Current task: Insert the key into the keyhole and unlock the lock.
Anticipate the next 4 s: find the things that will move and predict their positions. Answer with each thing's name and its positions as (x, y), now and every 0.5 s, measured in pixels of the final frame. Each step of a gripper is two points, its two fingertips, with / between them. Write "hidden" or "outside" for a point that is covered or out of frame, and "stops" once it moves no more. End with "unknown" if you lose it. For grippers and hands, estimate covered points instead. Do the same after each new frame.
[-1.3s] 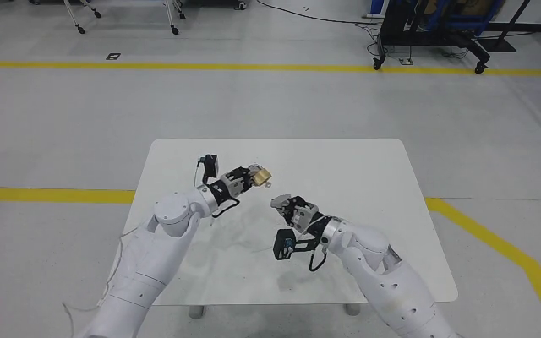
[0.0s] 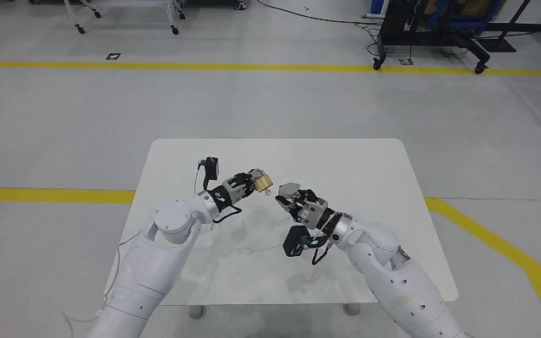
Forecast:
brass padlock: (261, 181) (260, 178) (261, 178) (262, 178) (264, 180) (266, 181) (268, 190) (269, 199) (270, 208)
small silver key: (268, 192) (267, 188) (268, 188) (270, 186) (273, 186) (276, 187) (277, 196) (278, 206) (278, 215)
robot's left gripper: (264, 172)/(264, 172) (263, 170)/(263, 170) (263, 171)/(263, 170) (263, 172)/(263, 171) (262, 171)/(262, 170) (263, 173)/(263, 172) (274, 197)/(274, 197) (263, 209)/(279, 197) (252, 184)/(267, 161)
robot's right gripper: (275, 198)/(281, 185) (267, 199)/(271, 187) (265, 191)/(267, 186) (268, 186)/(268, 185) (271, 184)/(271, 183) (284, 190)/(299, 168) (303, 193)/(341, 155) stops

